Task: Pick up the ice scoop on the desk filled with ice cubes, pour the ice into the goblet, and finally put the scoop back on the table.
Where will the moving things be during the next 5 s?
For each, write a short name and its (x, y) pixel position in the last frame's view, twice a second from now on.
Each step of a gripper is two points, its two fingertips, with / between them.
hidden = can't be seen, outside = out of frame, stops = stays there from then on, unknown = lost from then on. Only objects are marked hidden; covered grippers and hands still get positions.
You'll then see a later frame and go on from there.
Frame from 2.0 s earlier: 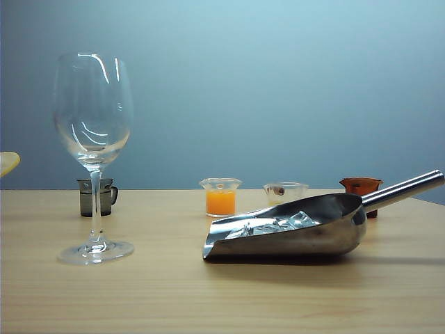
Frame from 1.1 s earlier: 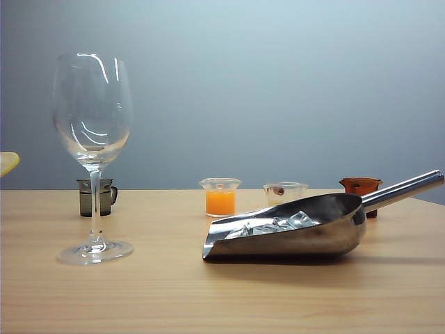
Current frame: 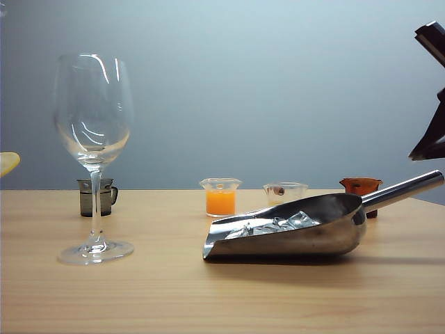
metal ice scoop: (310, 224) (310, 224) (310, 224) (313, 222) (315, 220) (312, 220) (290, 169) (248, 98) (213, 37) (197, 38) (195, 46)
pile of clear ice cubes: (278, 231) (278, 231) (278, 231) (276, 231) (268, 233) (263, 231) (247, 174) (216, 99) (180, 38) (168, 41) (165, 52)
small cluster of clear ice cubes: (242, 235) (242, 235) (242, 235) (236, 238) (210, 248) (178, 255) (166, 253) stops
robot's left gripper: outside outside outside outside outside outside outside outside (1, 7)/(1, 7) (1, 16)/(1, 16) outside
robot's right gripper: (413, 156)/(414, 157) (409, 145)/outside (374, 163)/(421, 222) (385, 185)/(398, 203) (392, 185)/(397, 194) (388, 181)/(392, 190) (380, 164)/(382, 173) (319, 86)/(321, 94) (282, 25)/(285, 32) (258, 45)/(260, 52) (257, 39)/(260, 46)

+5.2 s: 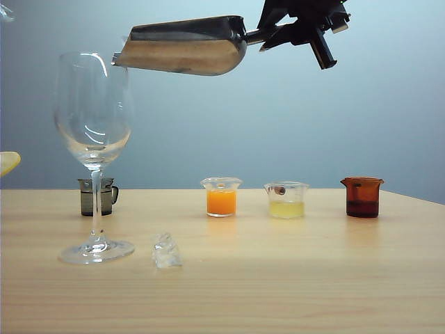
metal ice scoop: (195, 45) (191, 45) (191, 43) (193, 41) (237, 58) (358, 124) (421, 181) (444, 207) (444, 212) stops
pile of clear ice cubes: (164, 52) (137, 68) (107, 97) (92, 122) stops
robot's left gripper: outside outside outside outside outside (4, 12)/(4, 12) outside outside outside stops
robot's right gripper: (257, 41)/(260, 48) (252, 34)/(256, 42) (251, 34)/(254, 41) (250, 33)/(254, 40) (304, 11)/(307, 18) (415, 100)/(420, 107) outside outside outside outside outside

